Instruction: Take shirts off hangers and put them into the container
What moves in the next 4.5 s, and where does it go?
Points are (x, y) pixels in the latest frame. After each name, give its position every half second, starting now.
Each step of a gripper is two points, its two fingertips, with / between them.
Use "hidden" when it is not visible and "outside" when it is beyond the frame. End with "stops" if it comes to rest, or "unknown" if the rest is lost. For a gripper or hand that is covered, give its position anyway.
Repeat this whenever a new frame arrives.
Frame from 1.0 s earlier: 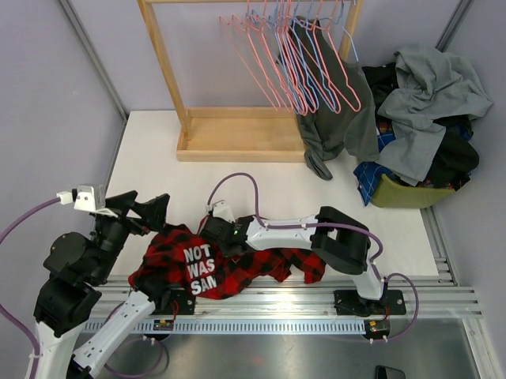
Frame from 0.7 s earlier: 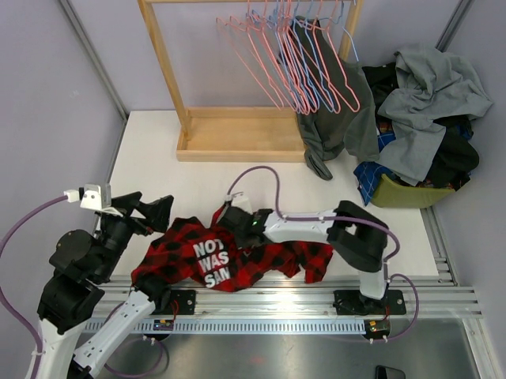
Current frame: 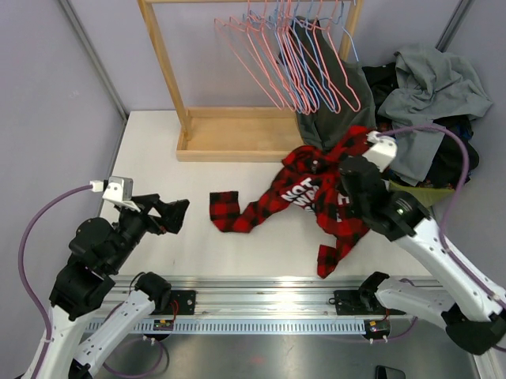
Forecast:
red and black plaid shirt: (315, 193) (397, 184) (419, 139) (420, 100) (427, 66) (445, 61) (438, 73) (430, 85) stops
robot's left gripper: (159, 195)/(187, 200) (182, 193)/(206, 202) (191, 194)/(213, 206) (188, 192)/(210, 206) (183, 192)/(206, 207) (184, 192)/(207, 205) (189, 195)/(211, 205) (178, 194)/(202, 203) (172, 193)/(197, 200) (166, 197)/(191, 205)
robot's right gripper: (348, 173)/(348, 173) (416, 164)/(416, 164) (437, 93)/(437, 93) outside outside (477, 8)/(477, 8) (415, 91)/(416, 91) (400, 77)/(421, 94) (328, 125)/(356, 129) (290, 175)/(313, 171)

